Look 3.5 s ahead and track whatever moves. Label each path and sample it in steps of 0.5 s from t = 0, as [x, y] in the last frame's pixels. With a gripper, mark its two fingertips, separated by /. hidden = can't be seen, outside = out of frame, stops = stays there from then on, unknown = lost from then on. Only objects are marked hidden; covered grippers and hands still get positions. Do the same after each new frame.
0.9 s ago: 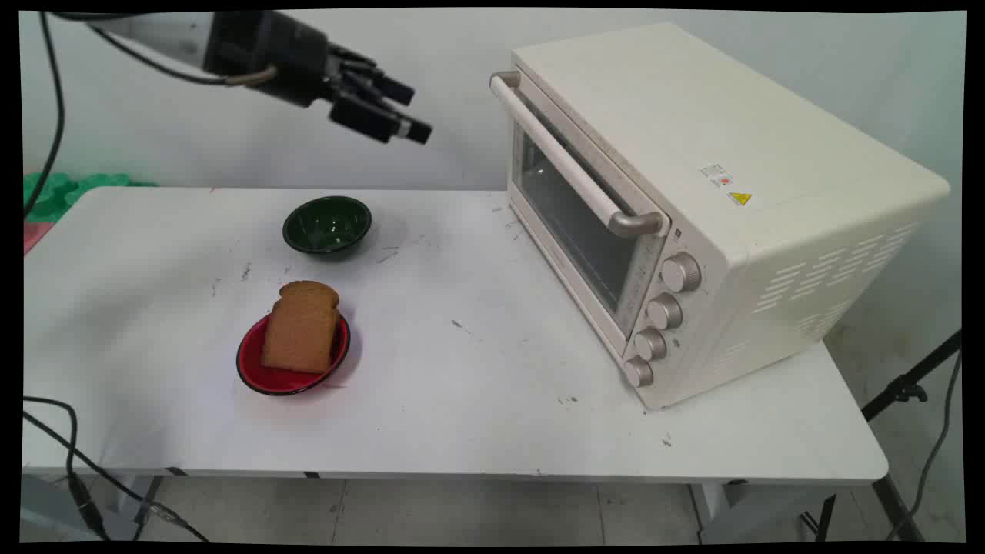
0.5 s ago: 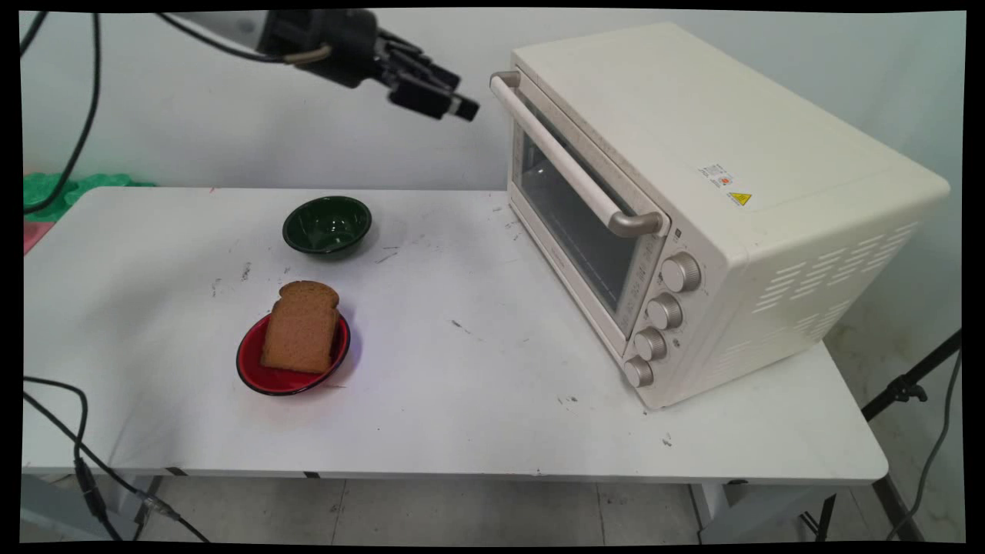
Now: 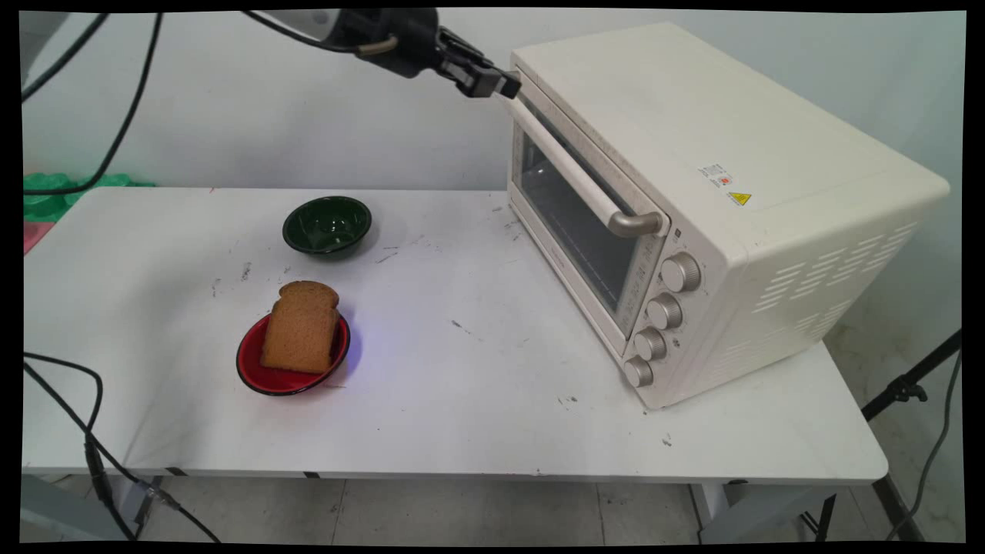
toaster oven glass door with handle: [577, 209] [577, 209] [577, 209] [575, 210] [568, 212] [555, 219] [538, 229] [521, 240]
black robot gripper: [516, 89]/[502, 75] [543, 104]/[530, 93] [556, 118]/[545, 108] [558, 130]/[548, 121] [549, 140]/[541, 130] [530, 154]/[522, 145] [504, 173]/[497, 162] [479, 191]/[472, 180]

